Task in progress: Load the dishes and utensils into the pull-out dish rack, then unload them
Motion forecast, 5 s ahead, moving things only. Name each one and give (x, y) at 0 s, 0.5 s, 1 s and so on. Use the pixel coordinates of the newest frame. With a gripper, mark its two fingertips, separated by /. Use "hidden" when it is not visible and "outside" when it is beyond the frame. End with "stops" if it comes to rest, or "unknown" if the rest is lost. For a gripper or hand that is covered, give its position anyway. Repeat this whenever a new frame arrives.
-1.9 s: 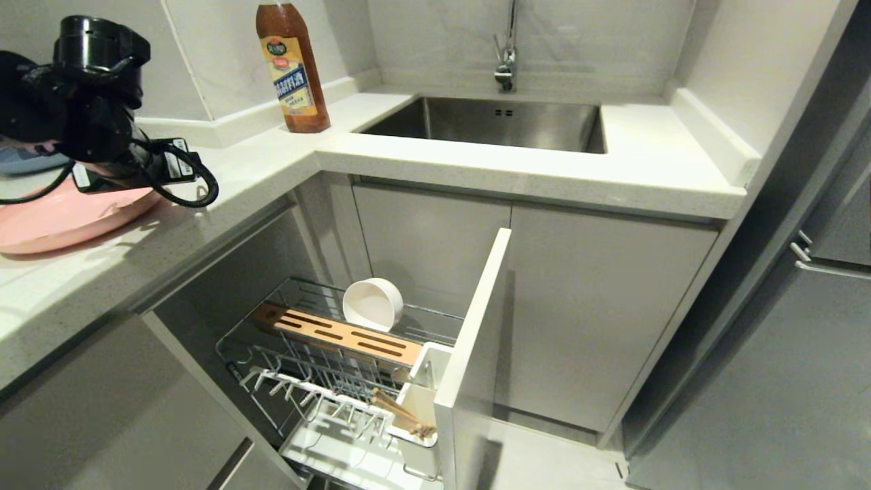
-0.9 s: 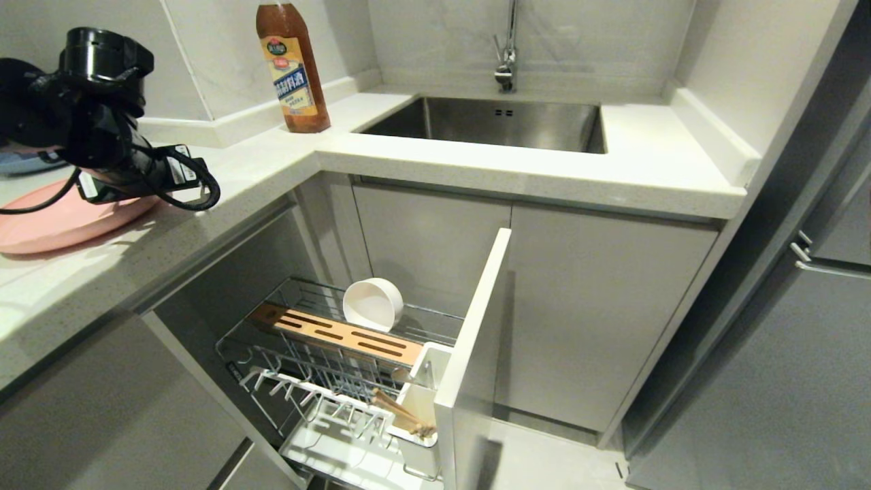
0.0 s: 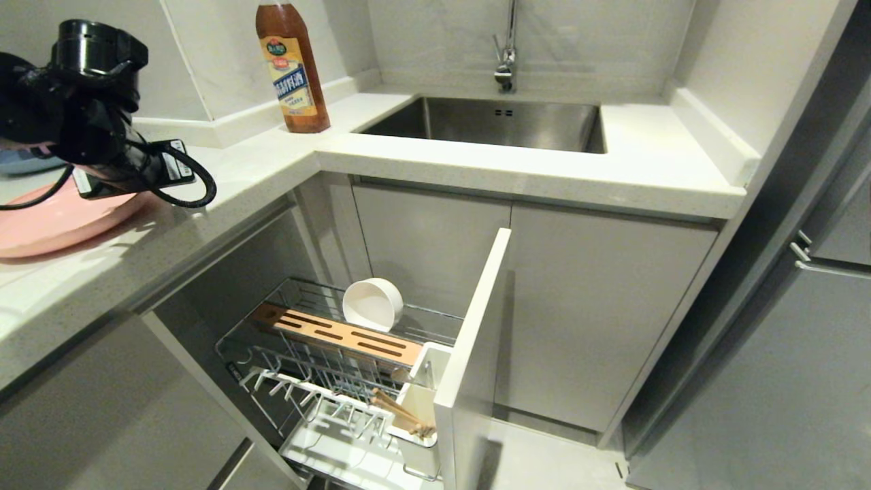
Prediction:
pink plate: (61, 214) (48, 210) (75, 198) (122, 221) (209, 260) (270, 269) (298, 284) (327, 300) (345, 312) (351, 319) (353, 325)
robot's left gripper: (149, 182)/(152, 182) (116, 141)/(120, 140) (116, 105)/(121, 104) (192, 108)/(196, 106) (253, 135)/(256, 132) (269, 150)/(271, 147) (303, 211)/(305, 208) (322, 223)/(323, 221) (323, 240)/(324, 238) (329, 248)/(329, 245) (326, 257)/(327, 255)

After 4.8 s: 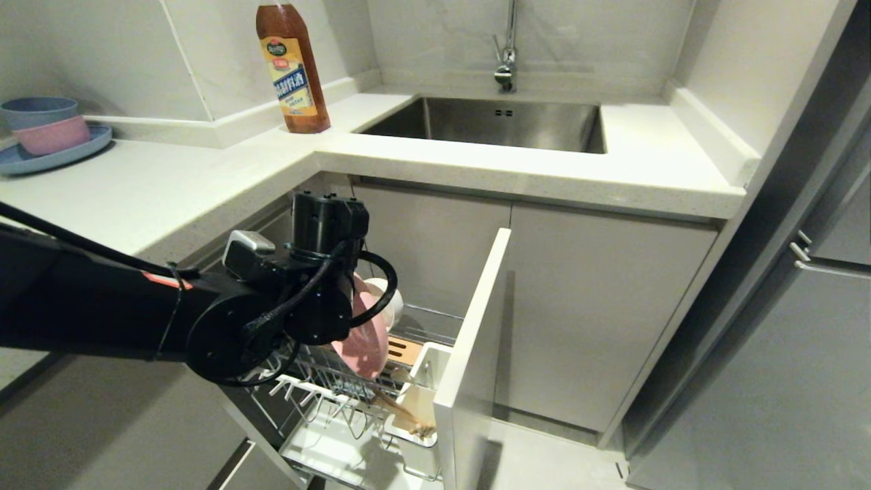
pink plate: (354, 324) (352, 327) (350, 329) (345, 334) (342, 340) (340, 345) (338, 348) (335, 349) stops
robot's left gripper: (327, 254)/(328, 252) (325, 261)/(326, 258) (319, 267)/(320, 265) (321, 274)/(322, 272) (322, 279)/(323, 277) (323, 289)/(324, 287) (323, 295)/(324, 293) (322, 295)/(322, 293) (312, 313)/(327, 279) (299, 320)/(324, 268) (273, 314)/(306, 250)

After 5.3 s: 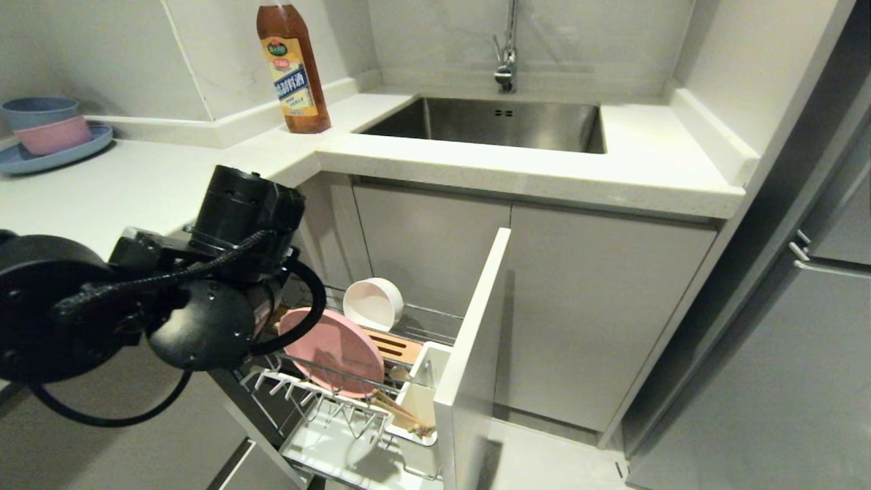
robot's left gripper: (249, 296)/(272, 253) (209, 260)/(210, 259) (125, 224)/(126, 223) outside outside outside outside outside stops

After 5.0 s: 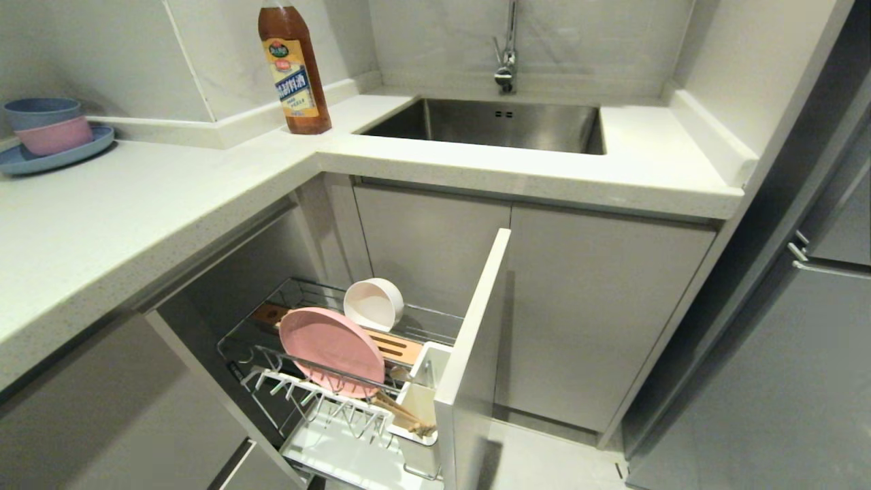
robot's left gripper: outside outside outside outside outside (147, 250)/(148, 249) (265, 265)/(266, 264) (308, 291)/(309, 290) (290, 314)/(327, 284) (291, 331)/(339, 290) (303, 342)/(353, 299)

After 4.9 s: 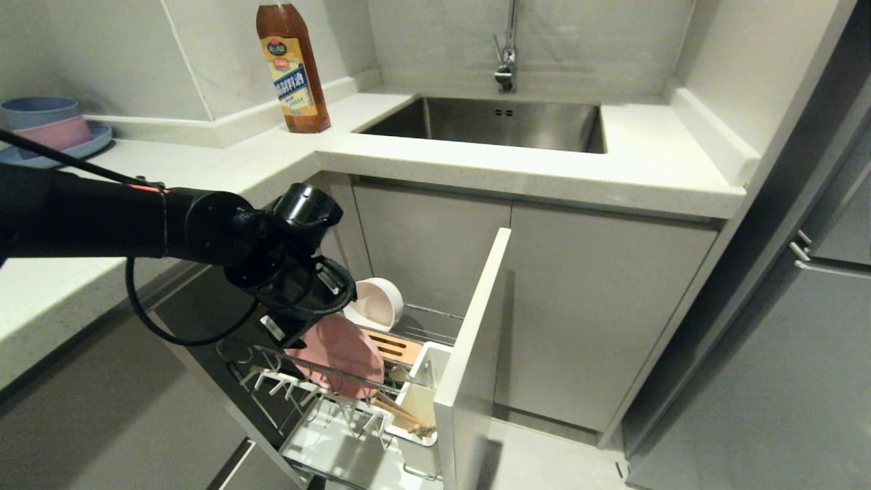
pink plate: (332, 353) (332, 353) (332, 353) (320, 342) (308, 331) (304, 329) (284, 316) (159, 240) (33, 163) hidden hidden
robot's left gripper: (300, 339)/(350, 296) (306, 347)/(357, 303) (320, 337)/(347, 314) (331, 328)/(337, 323) (321, 311)/(327, 305) (310, 292)/(316, 287) (307, 279)/(313, 272) (204, 195)/(211, 188) outside outside outside

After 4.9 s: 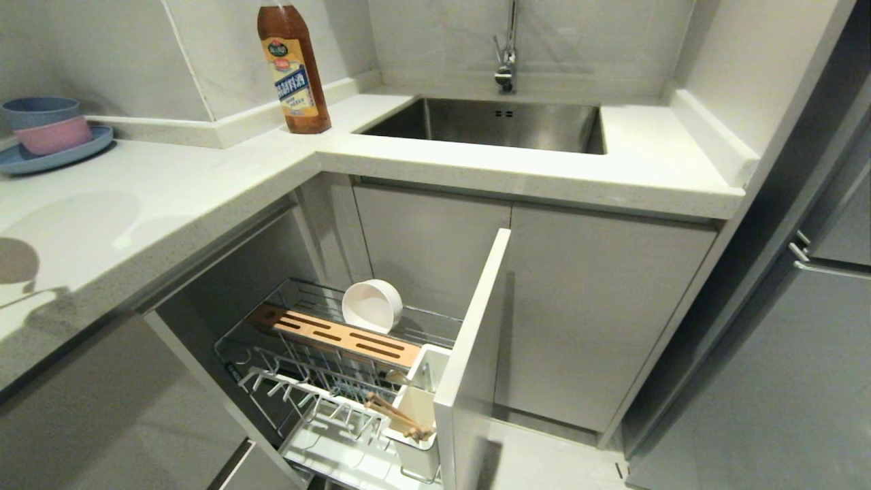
pink plate: hidden (0, 166) (0, 193) (2, 212) (14, 220) (20, 224) stops
robot's left gripper: outside outside outside outside/(1, 246) outside/(18, 252) outside/(42, 254) outside/(66, 231) outside (7, 231)/(9, 231) (196, 261)/(198, 259) (299, 259)/(300, 258)

